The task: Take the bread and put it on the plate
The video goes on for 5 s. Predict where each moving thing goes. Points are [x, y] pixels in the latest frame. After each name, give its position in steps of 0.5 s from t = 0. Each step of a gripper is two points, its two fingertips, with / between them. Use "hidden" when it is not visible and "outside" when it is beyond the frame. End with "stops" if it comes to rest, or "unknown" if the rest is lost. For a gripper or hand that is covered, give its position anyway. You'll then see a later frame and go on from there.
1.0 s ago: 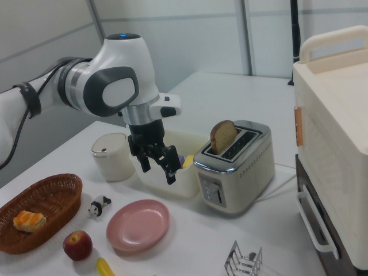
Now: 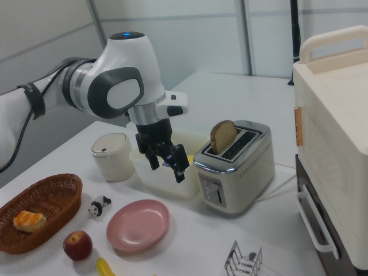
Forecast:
slice of bread: [224, 143] [224, 143] [224, 143] [224, 143] [224, 143] [224, 143] [223, 143] [193, 151] [163, 159] [133, 167] [132, 189]
gripper: [181, 180]/[158, 169] [186, 178]/[163, 166] [197, 161]/[173, 151] [218, 139]/[195, 130] [229, 142]/[206, 134] [218, 138]/[198, 131] [223, 134]/[215, 132] [218, 110]/[216, 109] [189, 88]/[187, 87] [140, 149]/[137, 148] [135, 180]/[133, 178]

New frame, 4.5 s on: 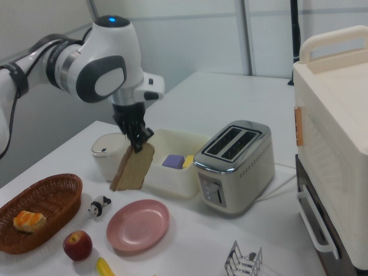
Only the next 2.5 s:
slice of bread: [133, 167] [132, 189] [131, 211] [132, 224] [133, 230] [133, 230]
pink plate: [138, 225] [134, 226] [130, 227] stops
gripper: [139, 150]/[137, 148] [135, 181]/[133, 179] [140, 200]/[135, 195] [168, 197]/[148, 185] [182, 176]/[159, 167] [181, 170]/[155, 161]

